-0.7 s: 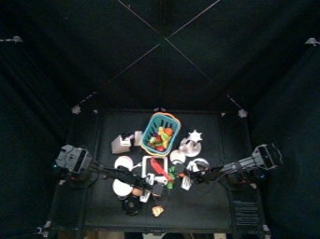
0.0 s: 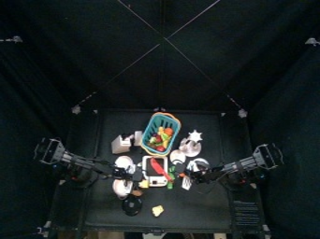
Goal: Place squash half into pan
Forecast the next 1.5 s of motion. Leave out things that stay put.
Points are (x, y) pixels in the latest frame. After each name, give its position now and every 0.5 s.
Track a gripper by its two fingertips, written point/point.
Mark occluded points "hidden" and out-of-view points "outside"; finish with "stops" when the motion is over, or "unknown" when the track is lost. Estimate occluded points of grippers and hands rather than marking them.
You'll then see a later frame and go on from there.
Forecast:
yellow toy squash half: (143, 184) (129, 172) (120, 164) (120, 165)
left gripper: (145, 181)/(142, 188) (131, 168)/(129, 175) (123, 161)/(121, 169) (123, 160)/(121, 170)

